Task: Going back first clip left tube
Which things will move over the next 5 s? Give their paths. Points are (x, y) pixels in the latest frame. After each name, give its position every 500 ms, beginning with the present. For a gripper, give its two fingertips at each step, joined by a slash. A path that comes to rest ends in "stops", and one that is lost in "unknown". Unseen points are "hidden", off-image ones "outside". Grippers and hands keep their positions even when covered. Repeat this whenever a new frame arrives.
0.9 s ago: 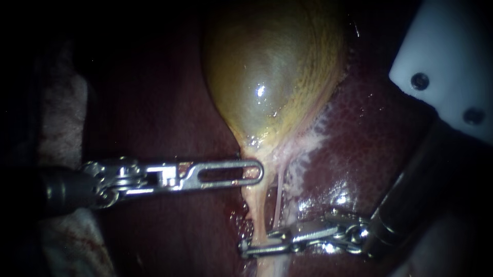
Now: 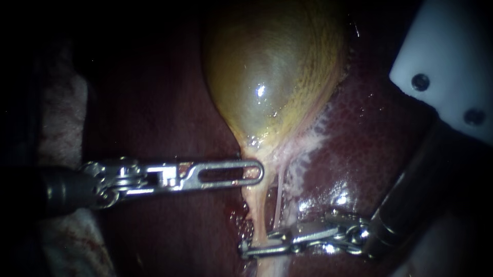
yellow-green gallbladder with duct: (273, 78) (273, 78) (273, 78) (273, 78) (273, 78) (274, 79) (277, 80) (279, 80) stops
left gripper: (263, 171)/(262, 173) (263, 171)/(262, 173) (263, 171)/(262, 173) (263, 171)/(262, 173) (264, 171)/(263, 173) (266, 172)/(264, 175) (270, 173)/(269, 175) (275, 174)/(273, 176) (279, 175)/(277, 177) (282, 176)/(281, 178) (284, 176)/(283, 178)
right gripper: (242, 245)/(243, 254) (248, 241)/(251, 262) (253, 233)/(257, 267) (257, 221)/(261, 258) (268, 210)/(277, 247) (300, 206)/(310, 245) (317, 201)/(325, 240) (333, 196)/(340, 236) (336, 196)/(345, 235) stops

